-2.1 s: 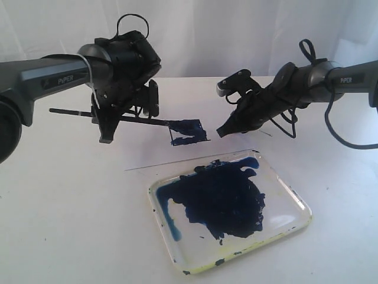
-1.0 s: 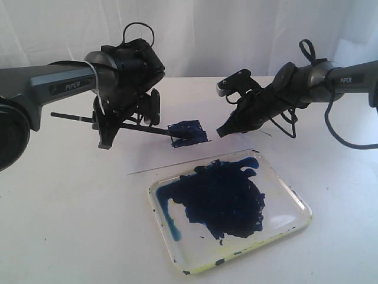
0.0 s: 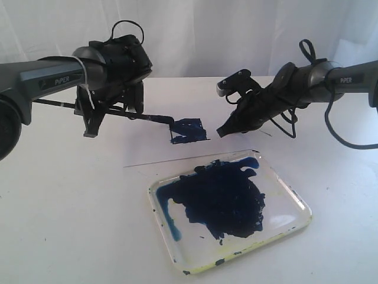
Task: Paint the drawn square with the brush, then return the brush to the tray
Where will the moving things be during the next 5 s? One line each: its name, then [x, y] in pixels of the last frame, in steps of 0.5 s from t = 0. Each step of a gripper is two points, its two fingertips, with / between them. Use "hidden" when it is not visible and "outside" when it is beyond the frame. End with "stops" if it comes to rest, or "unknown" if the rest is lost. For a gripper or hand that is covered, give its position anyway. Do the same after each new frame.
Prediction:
black paintbrush: [102, 110] [117, 116] [120, 121] [112, 119] [116, 117] [119, 115] [112, 122] [106, 130] [104, 121] [104, 126] [104, 126]
robot's left gripper: [79, 104]/[79, 112] [101, 111]/[101, 119] [100, 117]/[99, 125] [85, 114]/[85, 121] [78, 113]/[79, 120] [95, 110]/[95, 118] [94, 119]/[94, 127] [80, 126]/[80, 134] [78, 117]/[78, 125] [80, 126]/[80, 134] [78, 122]/[78, 130]

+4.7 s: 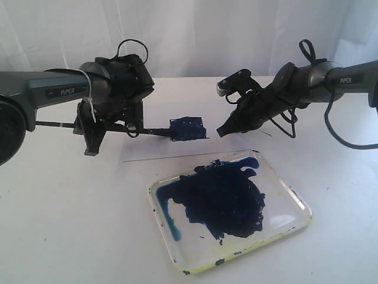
black paintbrush: [104, 128] [104, 125] [102, 118] [109, 107] [88, 120] [87, 166] [118, 178] [136, 187] [141, 193] [146, 195] [149, 198]
robot's left gripper: [79, 123]/[79, 131] [77, 122]/[78, 130] [77, 116]/[79, 124] [83, 108]/[86, 116] [63, 119]/[65, 127] [43, 173]/[45, 183] [80, 175]/[81, 186] [106, 178]/[104, 189] [106, 182]/[103, 192] [117, 179]/[113, 191] [124, 179]/[117, 205]
robot's right gripper: [256, 117]/[256, 117] [256, 117]/[256, 117] [256, 117]/[256, 117] [256, 117]/[256, 117] [251, 110]/[261, 107] [271, 85]/[287, 81] [292, 101]/[292, 101] stops

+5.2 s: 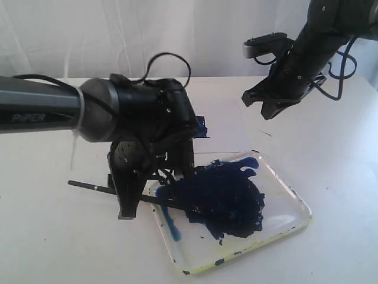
robot's left gripper: [118, 165]/[117, 190] [81, 157]/[82, 159] outside outside outside outside outside outside outside outside outside
robot's right gripper: [291, 102]/[291, 102] [293, 115]/[293, 115] [328, 126]/[328, 126] outside outside outside outside outside outside outside outside

